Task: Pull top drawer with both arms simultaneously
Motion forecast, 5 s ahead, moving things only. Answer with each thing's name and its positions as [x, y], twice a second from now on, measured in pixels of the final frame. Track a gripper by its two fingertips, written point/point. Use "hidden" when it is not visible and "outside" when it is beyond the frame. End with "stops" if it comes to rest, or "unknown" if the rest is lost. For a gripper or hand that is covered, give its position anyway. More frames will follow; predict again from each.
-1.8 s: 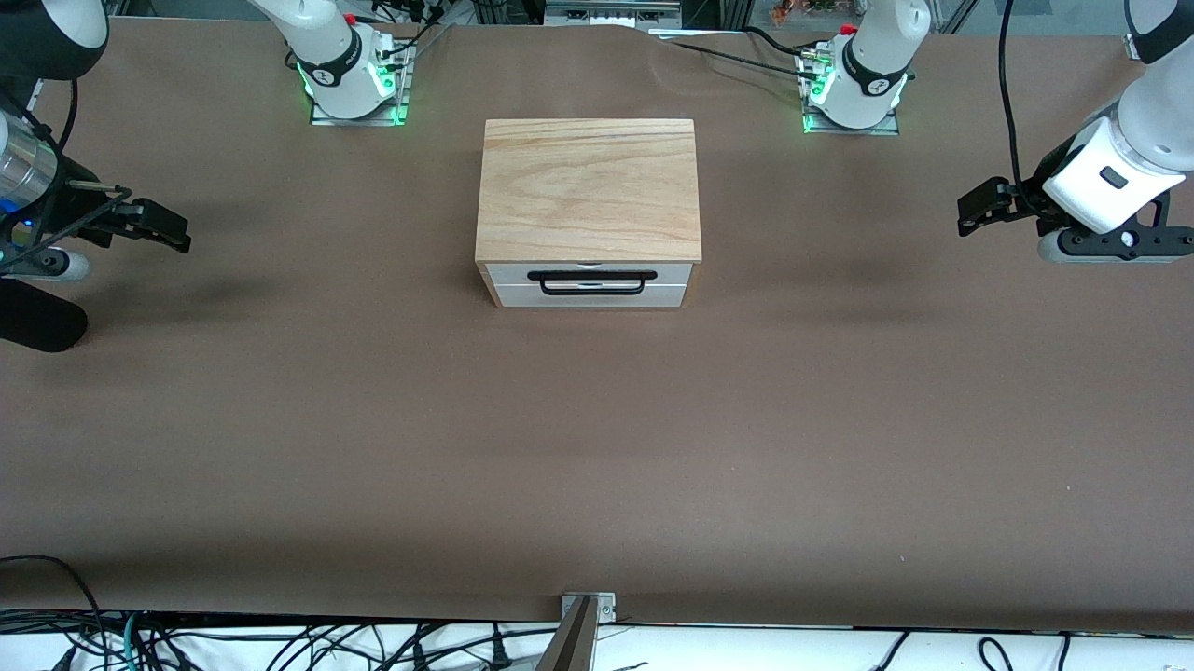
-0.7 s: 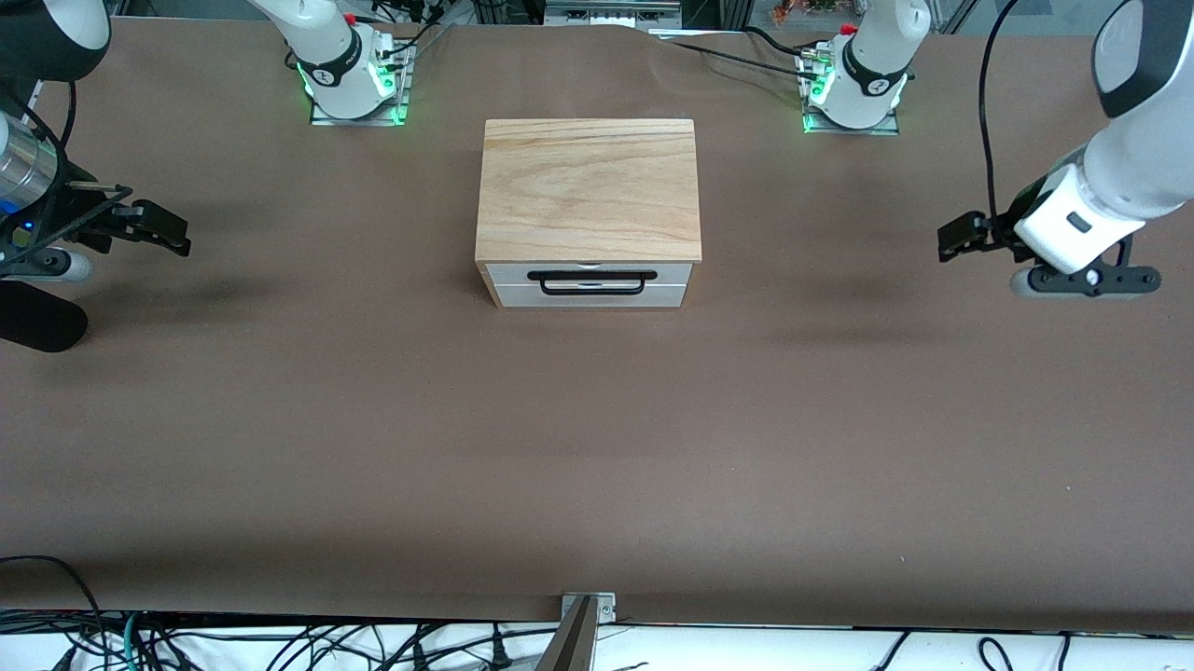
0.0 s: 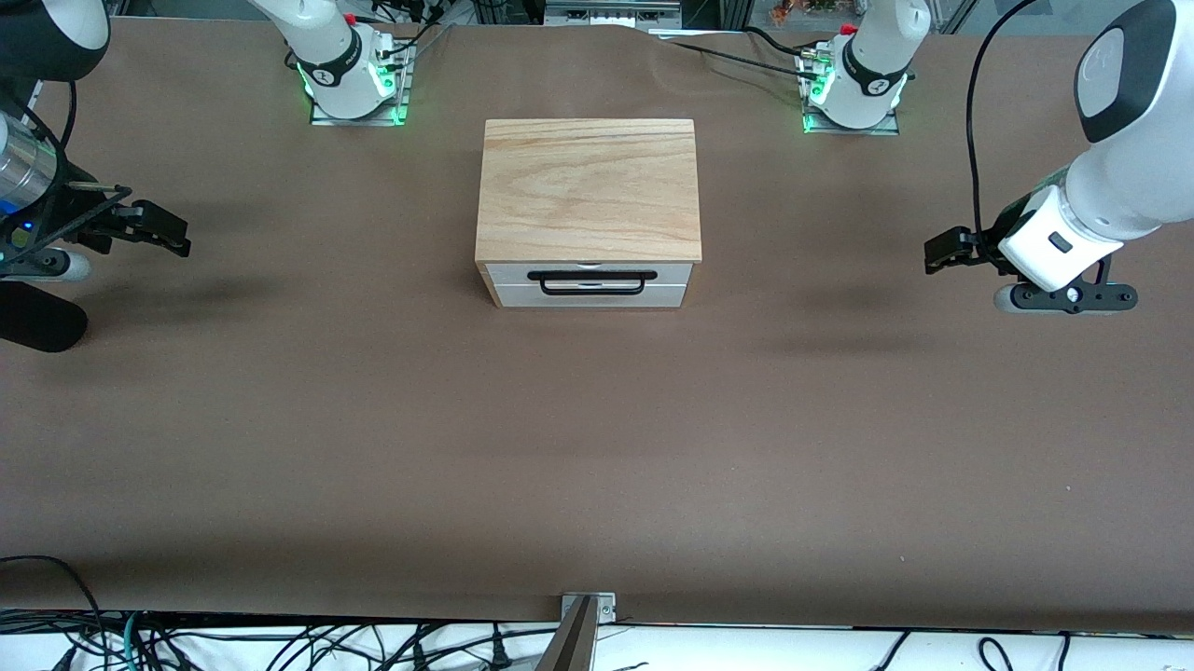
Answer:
robot's left gripper: [926, 266]/[992, 268] [825, 318]/[870, 318] [756, 328]/[779, 337] [689, 301]/[693, 324] [660, 285]/[659, 308] [647, 277]/[646, 293] [628, 278]/[627, 290] [630, 282]/[630, 292] [630, 283]/[630, 288] [631, 284]/[630, 288] [632, 295]/[631, 300]
robot's right gripper: [112, 248]/[184, 250] [119, 244]/[189, 246] [226, 254]/[276, 250] [358, 290]/[381, 274] [469, 304]/[474, 285] [530, 307]/[531, 288] [553, 294]/[554, 280] [557, 286]/[557, 282] [557, 286]/[557, 281] [558, 287]/[558, 283] [557, 298]/[558, 294]

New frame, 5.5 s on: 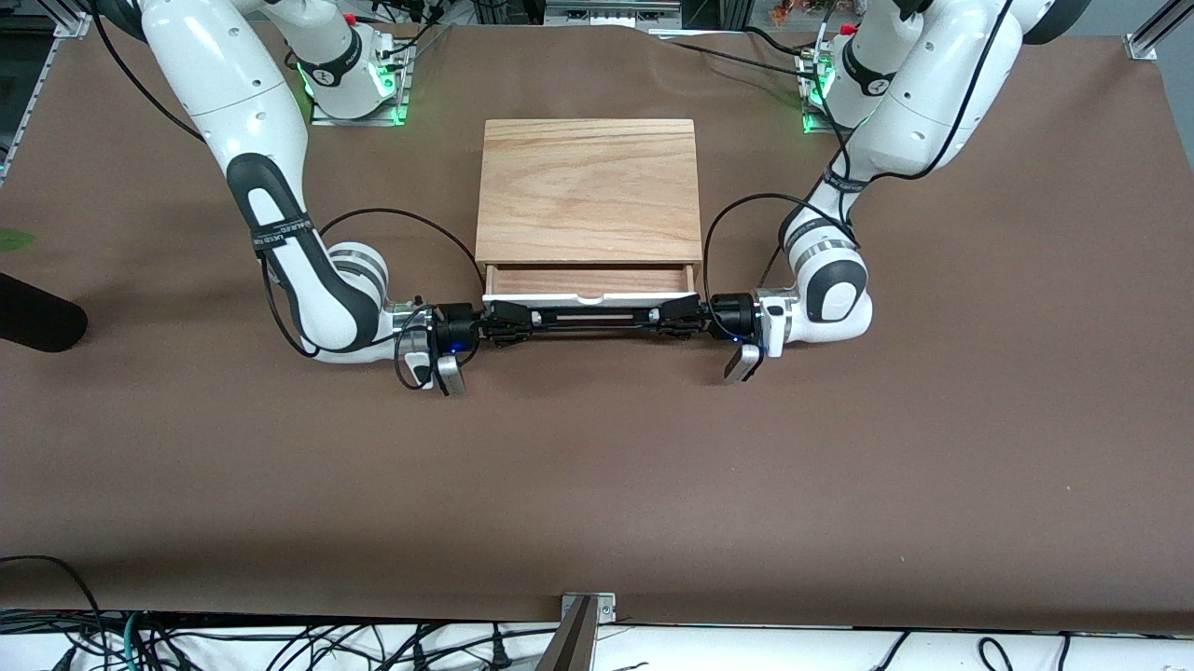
wooden top drawer with white front and black handle: [590, 252] [590, 268] [590, 284] [590, 293] [590, 296] [588, 302] [584, 311] stops
robot's left gripper: [633, 320]/[632, 324] [634, 339]/[633, 343] [635, 354]/[634, 357] [636, 361]/[635, 365] [636, 363]/[636, 366] [636, 372]/[636, 376] [671, 391]/[670, 399] [686, 375]/[685, 390] [722, 369]/[726, 385] [748, 333]/[767, 348] [806, 276]/[847, 296]
robot's right gripper: [557, 323]/[557, 318] [557, 342]/[557, 338] [558, 357]/[558, 353] [558, 365]/[558, 361] [559, 366]/[558, 363] [558, 374]/[557, 371] [543, 382]/[542, 379] [517, 403]/[509, 390] [500, 403]/[494, 387] [413, 372]/[432, 350] [266, 303]/[317, 279]

